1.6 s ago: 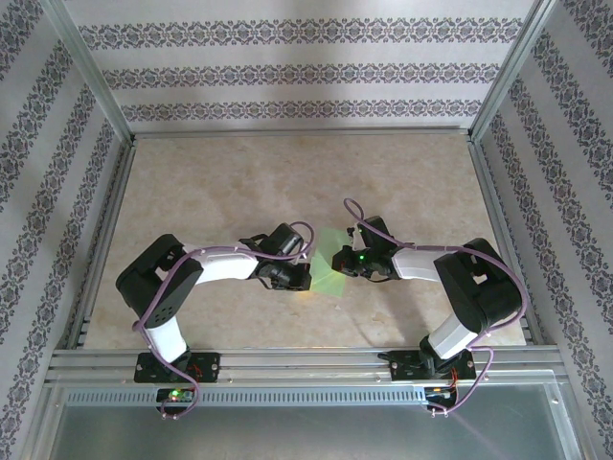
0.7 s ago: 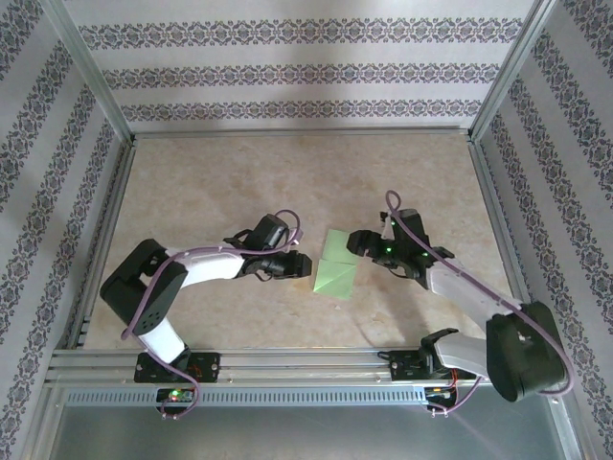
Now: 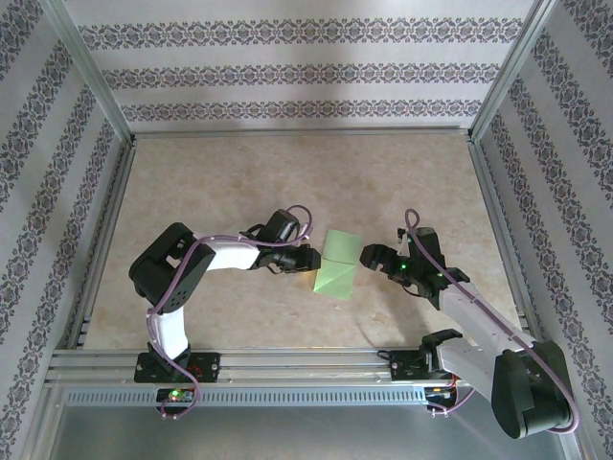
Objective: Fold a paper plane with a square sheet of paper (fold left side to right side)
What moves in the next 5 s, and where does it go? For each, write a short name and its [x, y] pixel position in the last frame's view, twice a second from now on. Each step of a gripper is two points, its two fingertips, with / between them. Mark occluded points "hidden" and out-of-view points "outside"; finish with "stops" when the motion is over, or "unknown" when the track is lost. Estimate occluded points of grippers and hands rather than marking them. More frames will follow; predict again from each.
light green paper sheet: [338, 264] [337, 261] [336, 259] [335, 258] [334, 255] [333, 238] [334, 200] [334, 170] [326, 173] [315, 181] [306, 192]
robot's left gripper: [316, 267]/[321, 266] [320, 266]/[321, 266] [318, 253]/[318, 253] [316, 252]/[317, 252] [317, 251]/[317, 251] [299, 252]/[308, 248] [279, 213]/[291, 204] [299, 196]/[304, 187] [308, 191]/[309, 188] [308, 193]/[308, 193] [297, 212]/[298, 212]
robot's right gripper: [363, 256]/[385, 267] [363, 257]/[384, 268] [351, 255]/[366, 266] [336, 255]/[347, 263] [333, 251]/[340, 256] [336, 245]/[336, 245] [356, 186]/[356, 186] [334, 174]/[335, 175] [324, 176]/[324, 176] [332, 177]/[335, 180] [370, 206]/[391, 212]

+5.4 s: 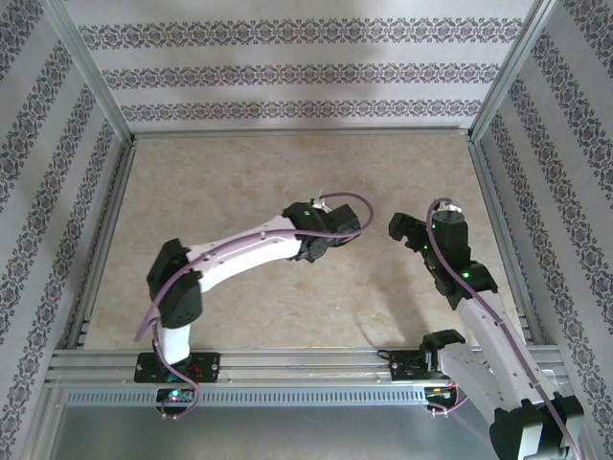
robot's left gripper: [293, 235]/[294, 235] [290, 264]/[293, 266] [310, 269]/[331, 274] [279, 242]/[297, 236] [272, 240]/[288, 233] [272, 244]/[287, 237] [278, 265]/[288, 260] [285, 265]/[294, 262] [289, 266]/[298, 262] [292, 265]/[299, 262] [294, 263]/[295, 263]
robot's right gripper: [399, 218]/[430, 231] [410, 219]/[442, 233] [398, 222]/[428, 235] [356, 239]/[364, 243] [322, 260]/[322, 260] [320, 260]/[320, 260] [320, 260]/[320, 260] [320, 260]/[320, 260] [320, 260]/[320, 260] [320, 260]/[320, 260] [317, 247]/[331, 248]

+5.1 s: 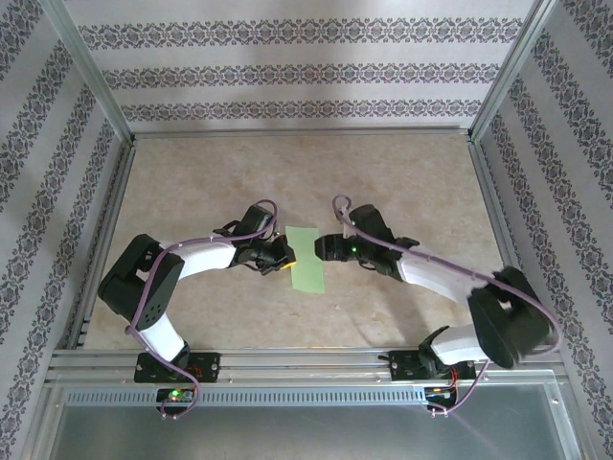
robot's left gripper: [295, 262]/[295, 262] [296, 260]/[296, 260] [296, 260]/[296, 260] [288, 259]/[299, 253] [281, 241]/[285, 238] [298, 248]/[301, 247] [301, 256]/[303, 255] stops
robot's right gripper: [317, 247]/[334, 245] [305, 303]/[324, 283] [295, 287]/[304, 276] [301, 281]/[302, 280] [300, 286]/[301, 285] [295, 291]/[296, 291] [300, 285]/[301, 285] [311, 280]/[311, 280] stops

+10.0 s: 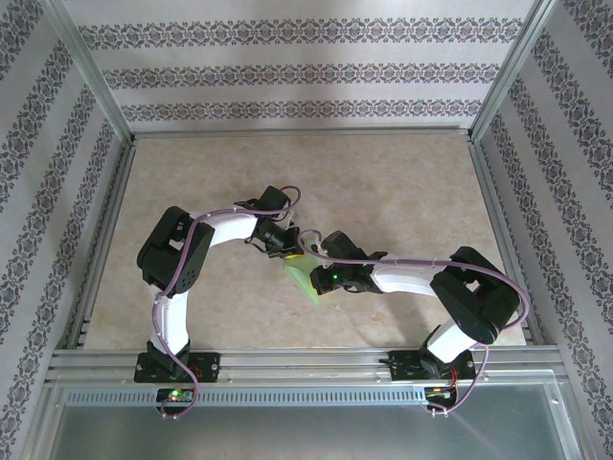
robot's left gripper: [300, 256]/[302, 255] [300, 256]/[302, 255] [300, 256]/[302, 255] [293, 237]/[298, 236] [281, 264]/[284, 263] [299, 275]/[302, 274] stops
robot's right gripper: [313, 280]/[314, 280] [312, 280]/[313, 279] [312, 280]/[313, 280] [311, 280]/[311, 280] [311, 280]/[311, 280] [310, 280]/[311, 279] [310, 280]/[311, 279] [310, 279]/[311, 279] [312, 274]/[319, 272] [318, 272]/[319, 272] [307, 299]/[307, 299]

